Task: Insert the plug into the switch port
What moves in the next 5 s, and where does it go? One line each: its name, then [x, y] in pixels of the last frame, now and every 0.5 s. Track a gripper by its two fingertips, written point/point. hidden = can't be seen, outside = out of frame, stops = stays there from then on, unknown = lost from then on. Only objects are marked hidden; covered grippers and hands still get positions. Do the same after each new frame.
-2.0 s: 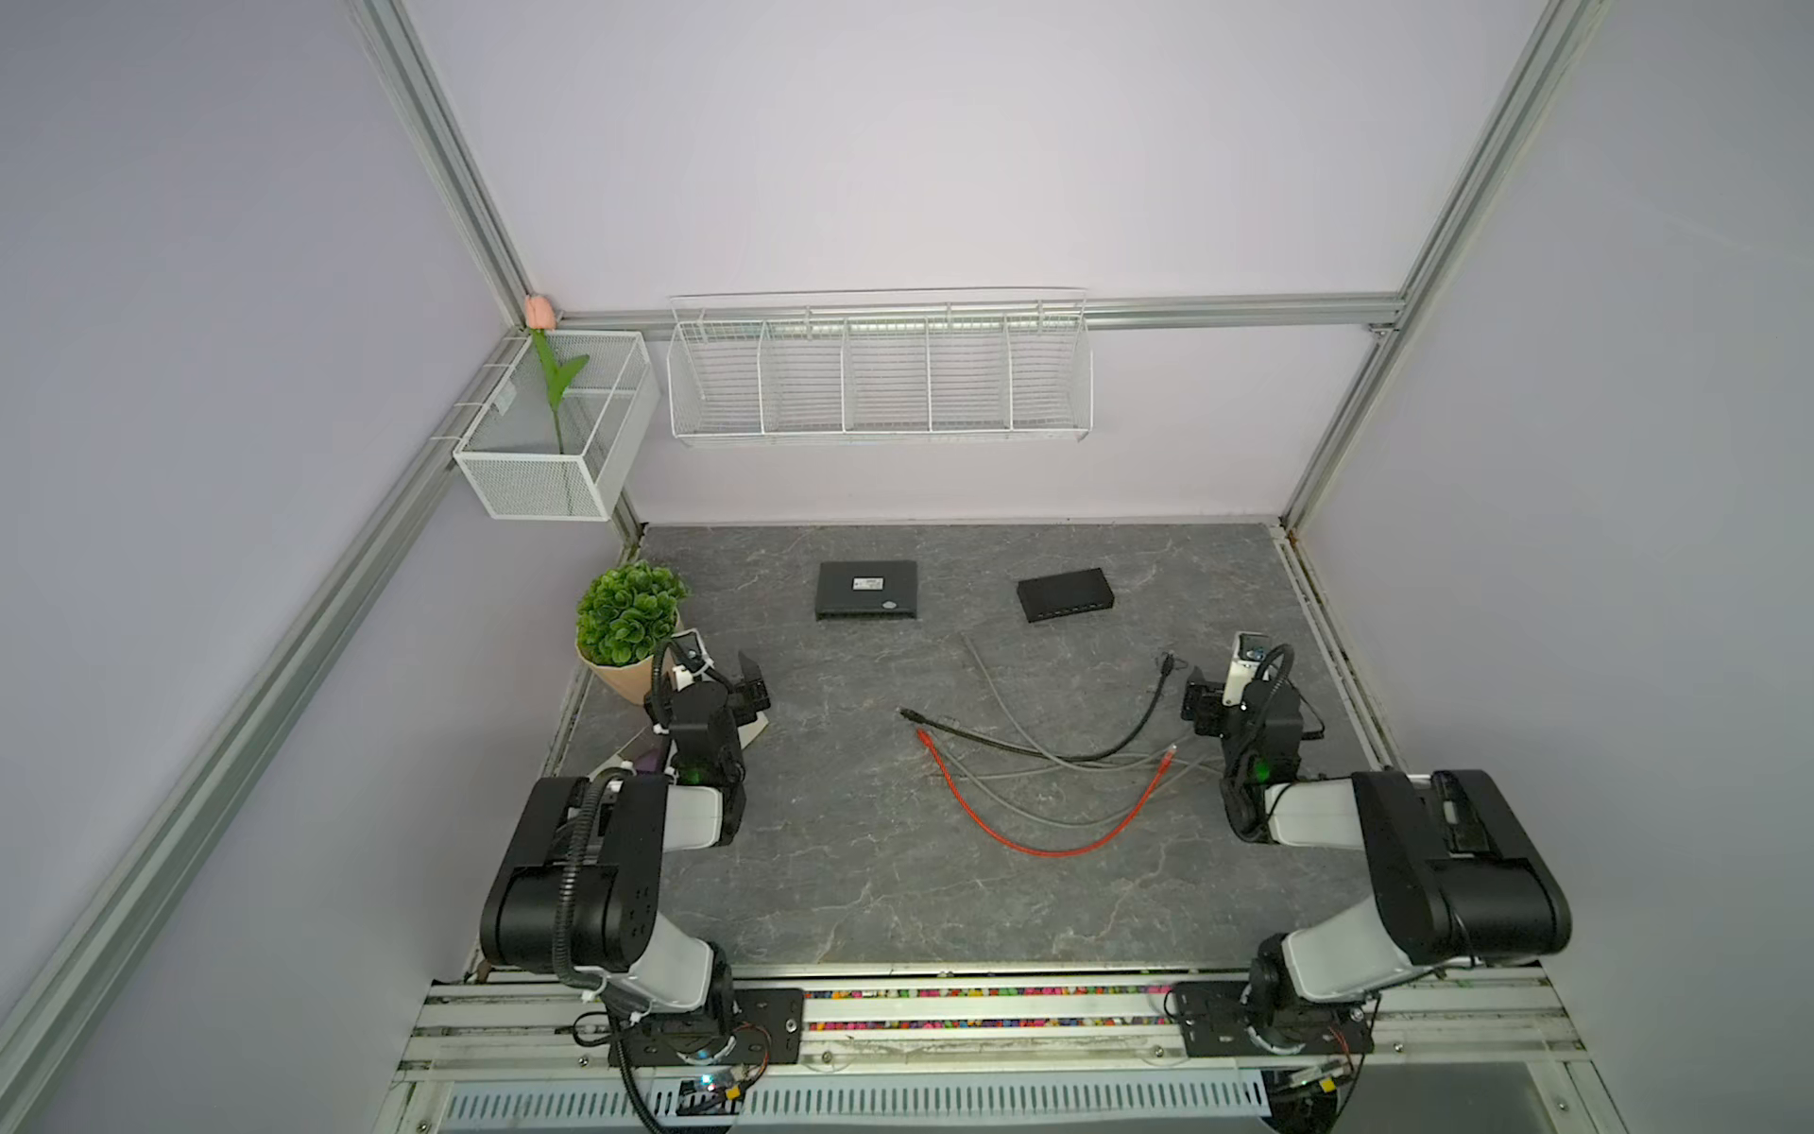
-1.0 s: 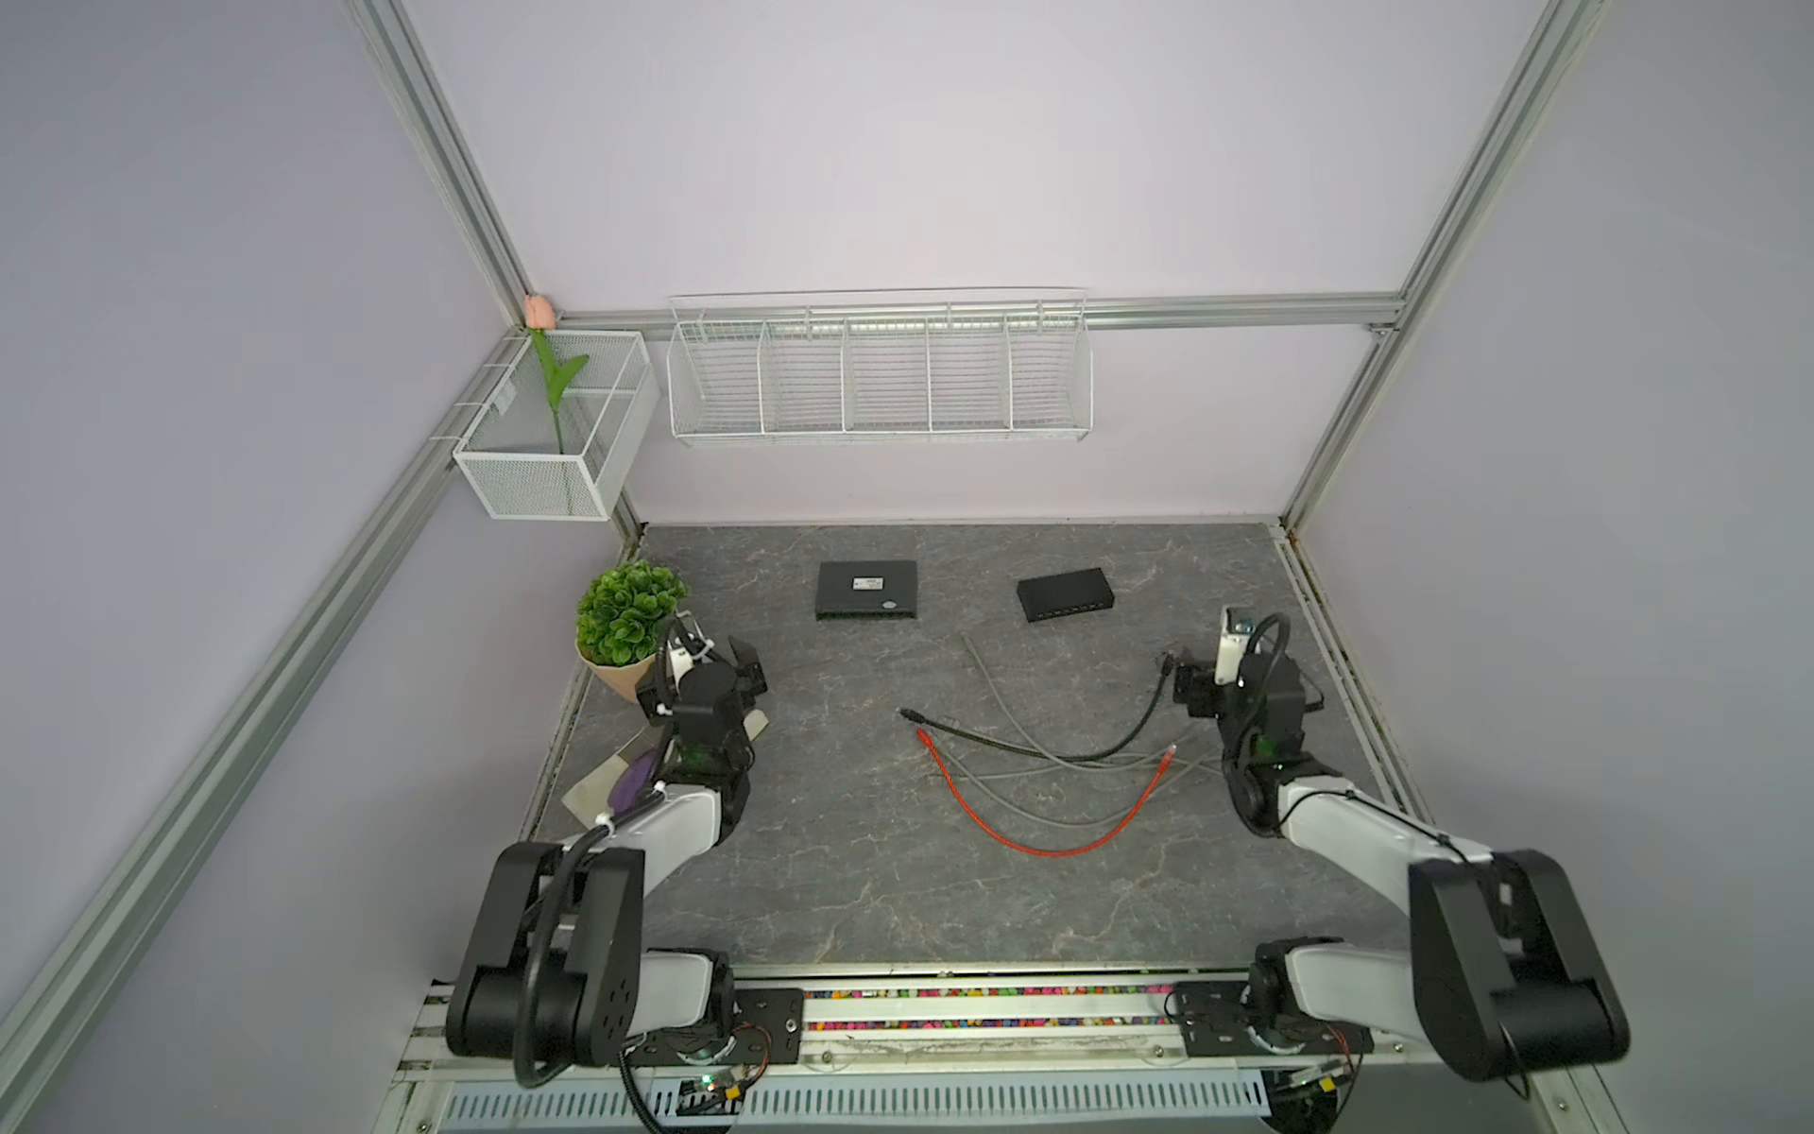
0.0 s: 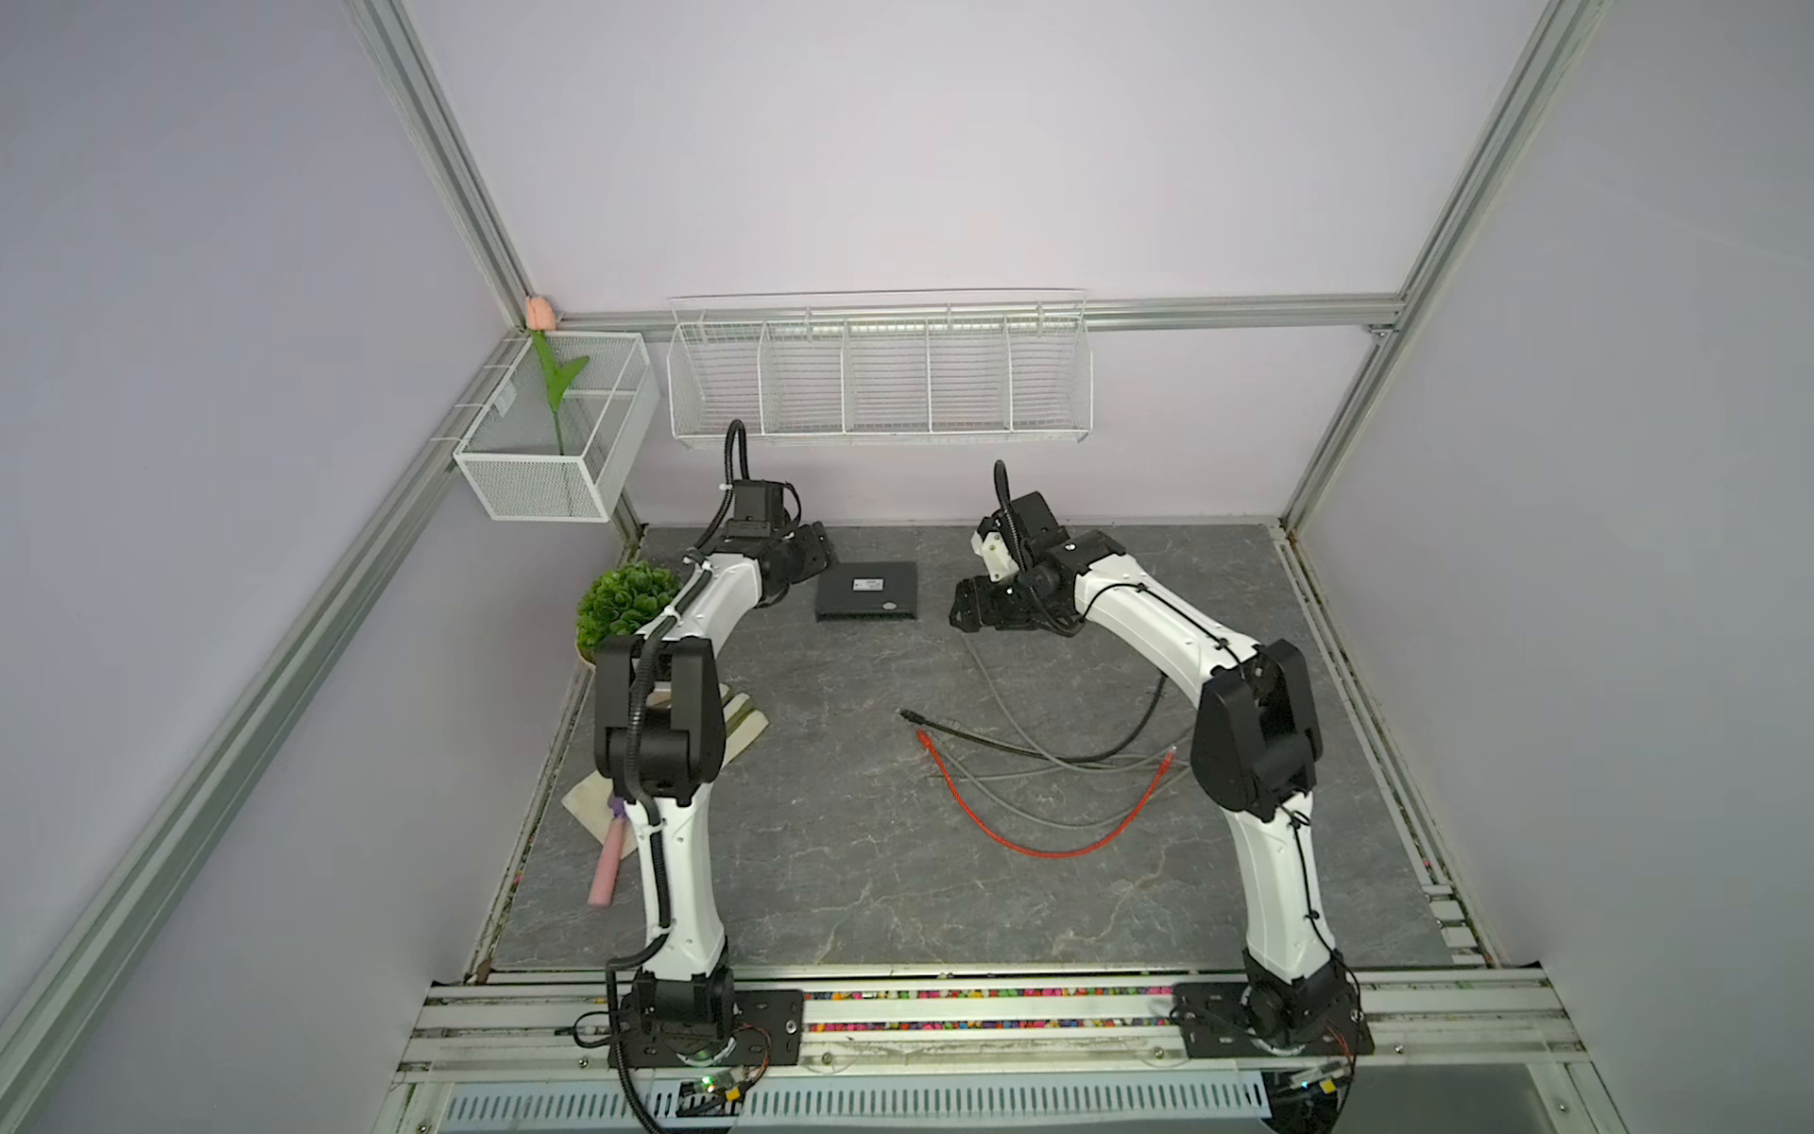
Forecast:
black network switch with white label: [867, 590] [867, 590] [867, 590] [876, 619] [885, 649] [890, 666] stops
long gray ethernet cable: [1088, 763] [1088, 763] [1088, 763] [1088, 763] [1088, 763] [1088, 763] [1088, 763] [1088, 763] [1046, 746] [1006, 737] [995, 737]
left gripper: [833, 567]/[828, 550] [836, 581]/[833, 564] [839, 595]/[836, 576] [849, 615]/[845, 595] [859, 635]/[854, 615] [859, 635]/[853, 618] [879, 584]/[870, 567] [879, 607]/[870, 590] [879, 556]/[896, 533] [879, 521]/[908, 490] [880, 501]/[900, 476]
right gripper: [952, 624]/[955, 604] [910, 590]/[916, 573] [907, 593]/[913, 576] [915, 615]/[919, 598] [922, 638]/[926, 621] [935, 638]/[938, 624] [964, 646]/[964, 629] [978, 678]/[975, 666] [954, 601]/[953, 591] [910, 552]/[910, 547] [888, 557]/[890, 547]

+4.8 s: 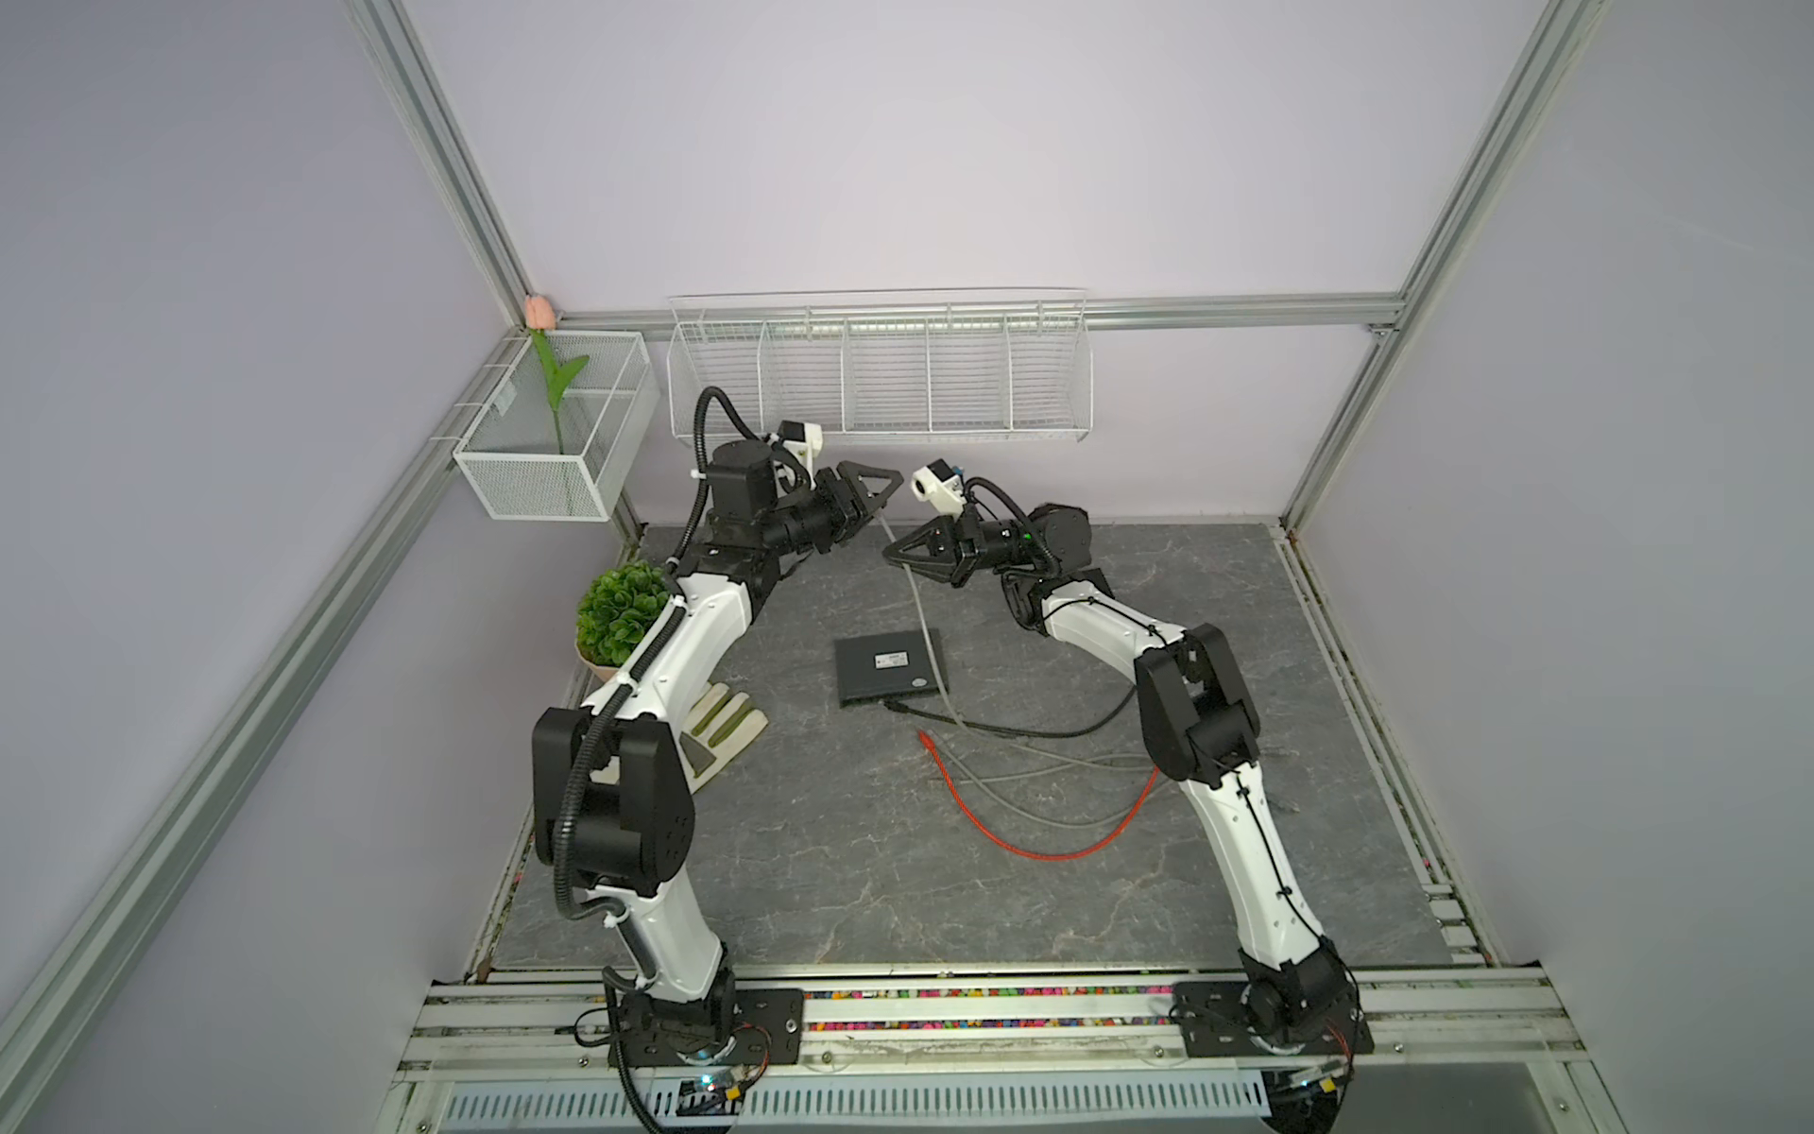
long gray ethernet cable: [989, 737] [1003, 737] [1037, 726] [1035, 726] [1035, 726] [1036, 730] [1035, 737] [1025, 747] [1020, 751] [1029, 754] [1053, 773]
left gripper: [876, 510]/[904, 476] [887, 488]/[893, 476] [881, 496]/[884, 488] [873, 502]/[876, 493] [884, 516]/[887, 507] [892, 522]/[895, 514] [898, 528]/[901, 519] [895, 531]/[898, 523] [892, 539]/[896, 527] [870, 545]/[883, 523] [822, 546]/[845, 527]
right gripper: [884, 556]/[884, 550] [893, 558]/[898, 541] [921, 522]/[918, 499] [930, 556]/[921, 541] [916, 584]/[901, 570] [906, 573]/[895, 560] [897, 564]/[889, 553] [889, 565]/[884, 557] [887, 570]/[884, 562] [897, 583]/[894, 575] [930, 631]/[925, 625]

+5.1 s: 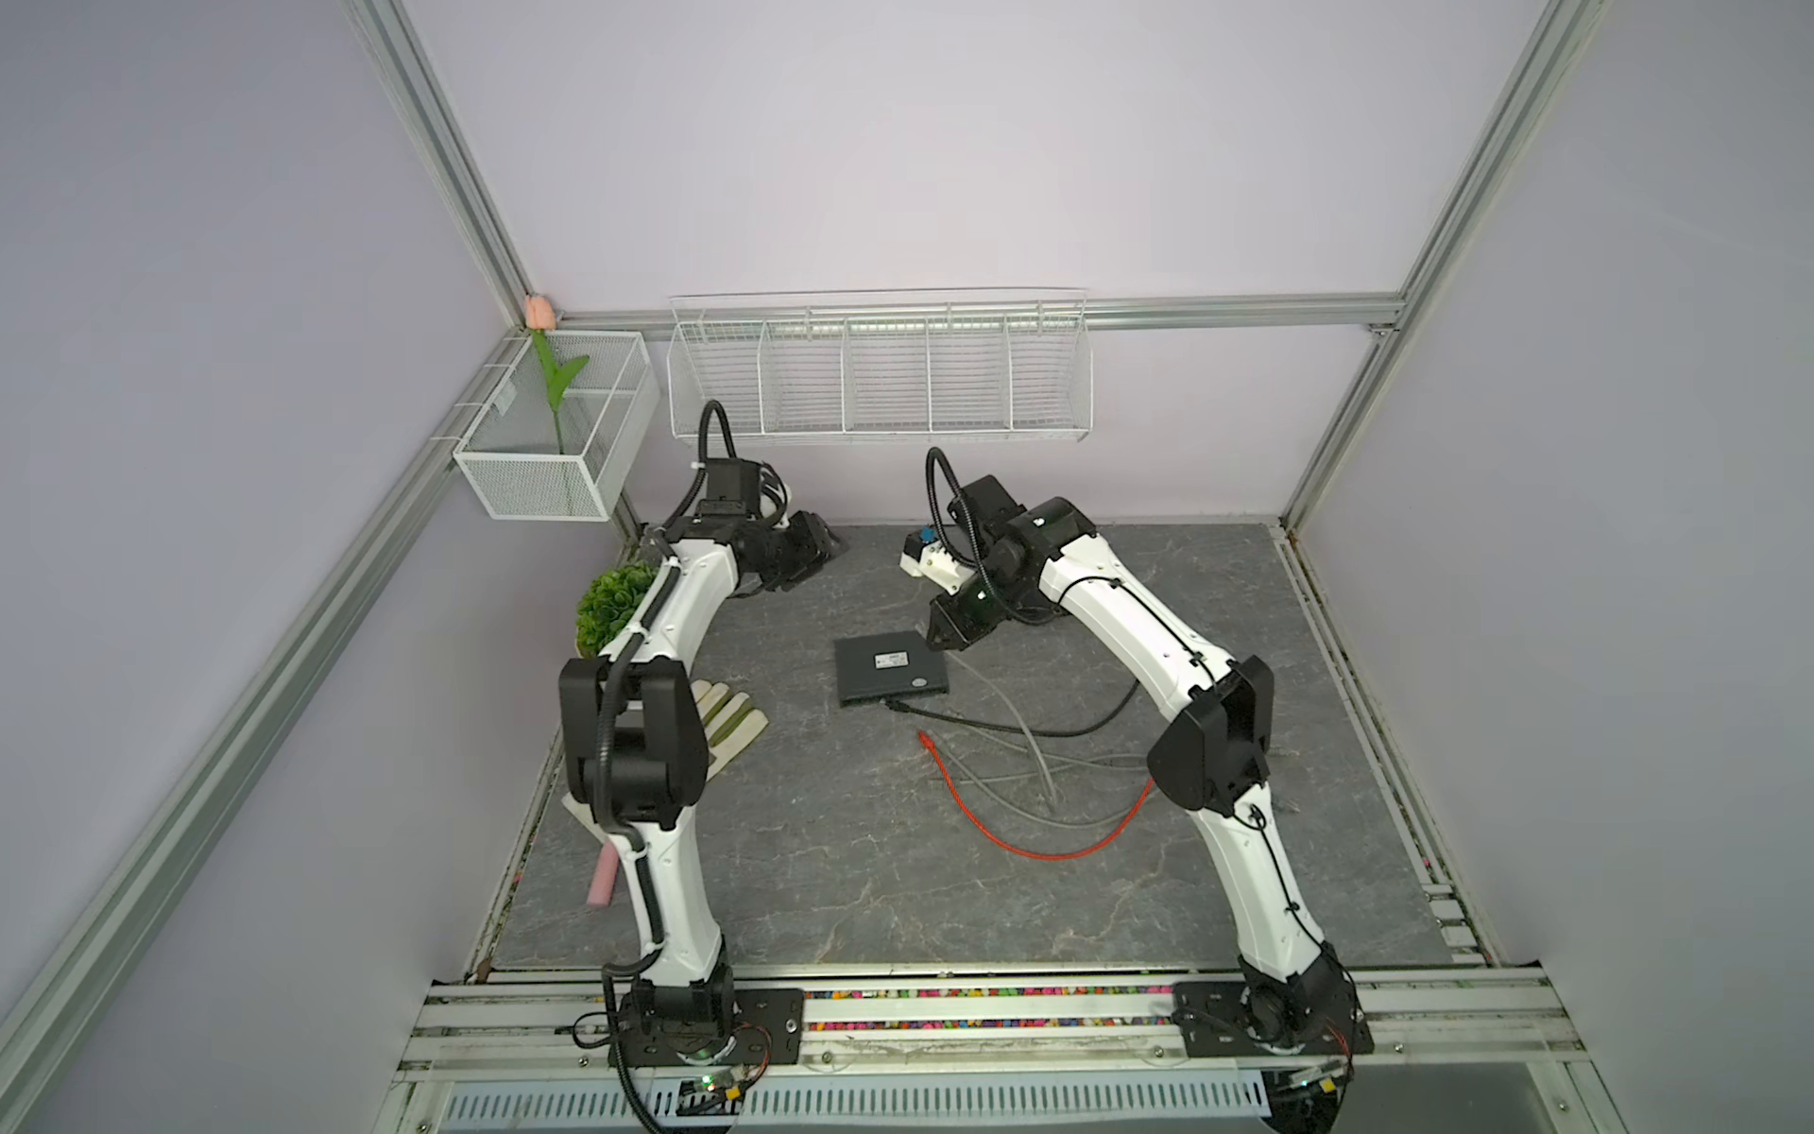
long gray ethernet cable: [1052, 782] [1077, 825] [1080, 828] [1083, 817] [1084, 812] [1080, 816] [1076, 821] [1080, 825] stops
black cable: [1043, 729] [1043, 729] [1046, 729] [1062, 698] [1071, 681] stops
red ethernet cable: [1040, 842] [1040, 845] [1043, 848] [1050, 848] [1054, 849] [1054, 852] [1054, 855] [1060, 861] [1070, 869] stops
left gripper: [825, 561]/[845, 544] [867, 627]/[887, 612] [865, 644]/[887, 629] [865, 644]/[887, 629] [861, 643]/[883, 629] [853, 642]/[873, 628] [845, 641]/[863, 627] [852, 627]/[869, 613] [868, 604]/[885, 590] [868, 638]/[887, 624] [860, 661]/[882, 644]
right gripper: [933, 646]/[927, 641] [927, 723]/[921, 717] [941, 729]/[935, 723] [941, 709]/[935, 703] [935, 701]/[929, 696] [918, 712]/[913, 706] [902, 722]/[896, 716] [904, 735]/[898, 729] [917, 749]/[911, 744] stops

